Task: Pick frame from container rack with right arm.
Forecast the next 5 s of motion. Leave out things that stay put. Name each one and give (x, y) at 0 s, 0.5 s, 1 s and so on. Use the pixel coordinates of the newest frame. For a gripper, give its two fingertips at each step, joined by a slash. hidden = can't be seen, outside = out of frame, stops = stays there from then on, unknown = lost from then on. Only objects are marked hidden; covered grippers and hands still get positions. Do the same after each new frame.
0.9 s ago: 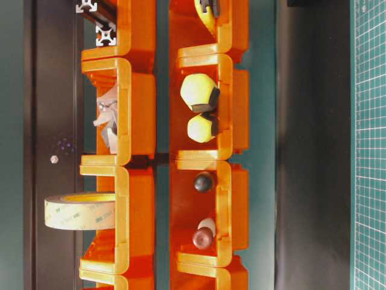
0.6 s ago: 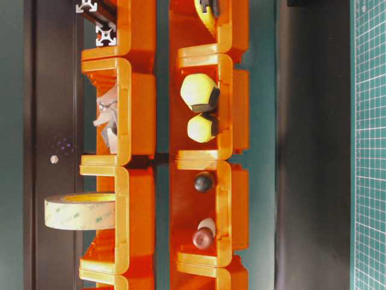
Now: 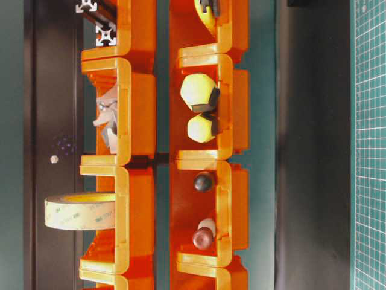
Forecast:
black aluminum extrusion frame: (110, 21) (110, 21) (110, 21) (110, 21) (110, 21) (110, 21) (103, 22) (57, 28) (12, 34) (109, 45) (247, 84)
black robot gripper: outside outside outside outside (63, 13)/(122, 9) (75, 16)/(124, 12) (87, 15)/(113, 14) outside outside outside outside

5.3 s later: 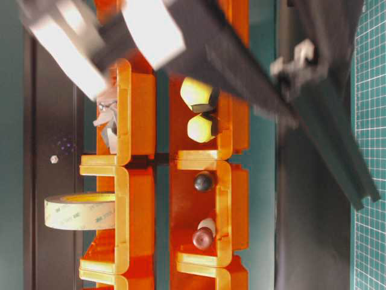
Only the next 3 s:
black aluminum extrusion frame: (332, 137) (347, 163) (363, 173) (379, 161) hidden hidden hidden
black robot gripper: (297, 124)/(338, 98) (316, 155)/(352, 130) (337, 168)/(367, 144) (360, 158)/(383, 133) (370, 155)/(385, 88) (382, 132)/(385, 60) (383, 68)/(385, 16)

